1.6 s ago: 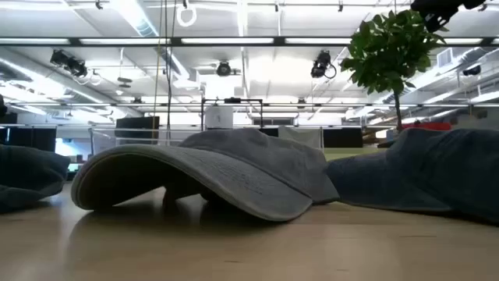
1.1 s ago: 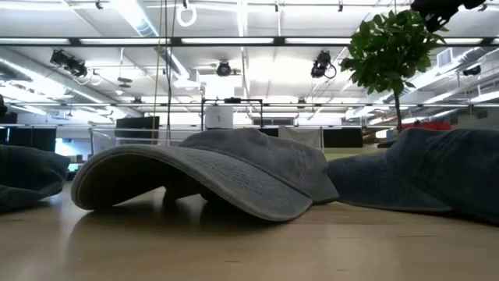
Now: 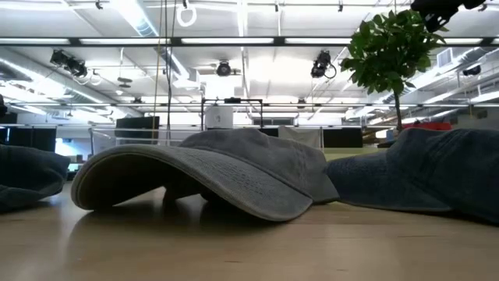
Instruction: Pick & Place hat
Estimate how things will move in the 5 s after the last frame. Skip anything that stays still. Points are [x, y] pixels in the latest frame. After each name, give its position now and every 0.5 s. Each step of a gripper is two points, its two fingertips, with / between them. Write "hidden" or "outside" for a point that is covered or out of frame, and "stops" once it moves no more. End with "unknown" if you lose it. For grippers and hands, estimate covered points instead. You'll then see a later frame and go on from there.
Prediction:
robot's left gripper: outside outside outside outside outside outside outside outside outside outside [169, 51]/[171, 47]

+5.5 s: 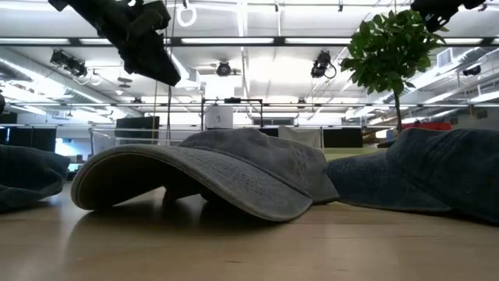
robot's left gripper: [175, 83]/[178, 80] [176, 82]/[180, 78] [174, 84]/[177, 81] [174, 84]/[177, 81] [174, 84]/[177, 81] [174, 84]/[177, 81] [174, 84]/[177, 81] [177, 81]/[181, 77] [176, 80]/[177, 72] [96, 82]/[91, 62] [8, 131]/outside
robot's right gripper: [416, 4]/[412, 8] [416, 4]/[412, 8] [416, 4]/[412, 8] [415, 4]/[412, 7] [418, 2]/[415, 6] outside outside/[360, 5] [309, 54]/[309, 58] [295, 76]/[295, 79] stops

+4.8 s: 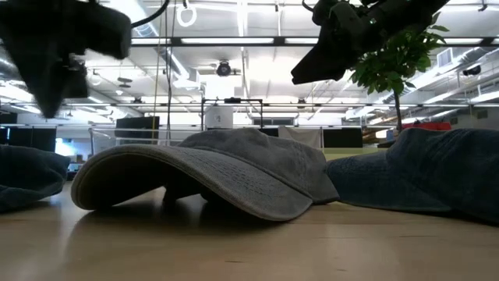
dark blue cap: [23, 176] [23, 176] [28, 147] [73, 138] [119, 129] [164, 119] [163, 129] [166, 142] [168, 148] stops
robot's left gripper: [48, 114]/[32, 91] outside [0, 149]/outside [176, 44]/[177, 44] [192, 68]/[192, 69] [184, 106]/[184, 107] [181, 112]/[182, 113] [178, 117]/[180, 121] [163, 103]/[161, 106] [151, 53]/[153, 53] [173, 81]/[175, 74]
robot's right gripper: [291, 75]/[293, 81] [292, 75]/[293, 81] [291, 75]/[293, 81] [291, 75]/[293, 82] [292, 75]/[293, 82] [292, 76]/[294, 83] [293, 77]/[295, 84] [293, 77]/[295, 84] [292, 76]/[294, 83] [293, 74]/[294, 82] [348, 82]/[335, 98]

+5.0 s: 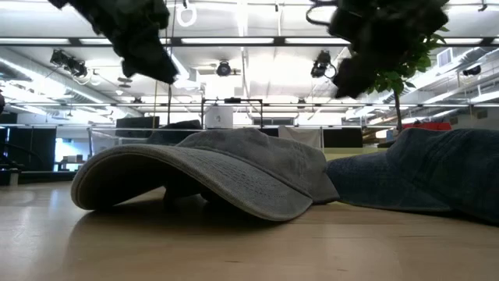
gray cap: [211, 172] [200, 172] [182, 173] [143, 176] stops
dark blue cap: [429, 175] [426, 179] [415, 163] [376, 82] [348, 67] [290, 54] [274, 84] [262, 83] [281, 101] [269, 91] [258, 80]
gray cap: hidden hidden hidden [474, 97] [472, 107] [466, 166] stops
robot's left gripper: [173, 81]/[175, 74] [173, 82]/[175, 76] [173, 83]/[175, 76] [178, 78]/[180, 71] [184, 71]/[187, 62] [184, 71]/[187, 62] [194, 60]/[197, 48] [219, 54]/[221, 40] [221, 50]/[223, 36] [221, 53]/[223, 39] [222, 48]/[222, 44]
robot's right gripper: [348, 82]/[335, 98] [443, 125]/[422, 140] [414, 170]/[411, 171] [366, 79]/[366, 79] [353, 85]/[353, 86] [290, 40]/[290, 40] [283, 70]/[283, 70] [278, 73]/[278, 73] [288, 87]/[288, 87] [276, 68]/[276, 68] [271, 63]/[271, 62]

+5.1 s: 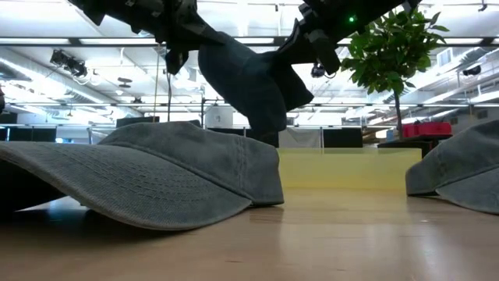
dark blue cap: [257, 80] [245, 81] [200, 84] [184, 95] [168, 107] [165, 114] [168, 121] [180, 116] [189, 121] [199, 126] [207, 131]
clear plastic bin: [164, 159] [164, 159] [164, 159] [165, 159] [167, 159] [175, 159] [183, 159] [184, 159] [186, 160] [189, 160] [191, 160]
robot's left gripper: [222, 46]/[222, 45] [219, 40]/[219, 39] [170, 44]/[170, 43] [110, 69]/[110, 68] [141, 81]/[142, 80] [167, 80]/[168, 79] [158, 104]/[160, 102] [179, 85]/[182, 82] [181, 61]/[182, 61] [198, 83]/[199, 82] [184, 122]/[190, 120]
robot's right gripper: [270, 63]/[271, 62] [271, 65]/[271, 60] [275, 66]/[276, 59] [277, 70]/[278, 62] stops

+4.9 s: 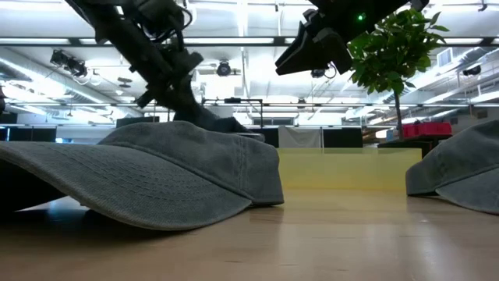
gray cap: [465, 168] [465, 168] [465, 168] [465, 168] [465, 168] [465, 168] [465, 168] [463, 168] [446, 162] [401, 129] [360, 126]
robot's left gripper: [193, 116]/[197, 114] [162, 107]/[170, 102] [185, 97]/[185, 97] [168, 159]/[168, 159] [168, 110]/[168, 110] [171, 60]/[171, 60] [173, 63]/[173, 61] stops
robot's right gripper: [277, 72]/[277, 65] [277, 73]/[276, 66] [277, 73]/[277, 66] [277, 73]/[277, 66] [276, 73]/[275, 69] [289, 67]/[284, 71] [470, 61]/[457, 76] outside outside [361, 46]/[361, 46] [356, 108]/[356, 108]

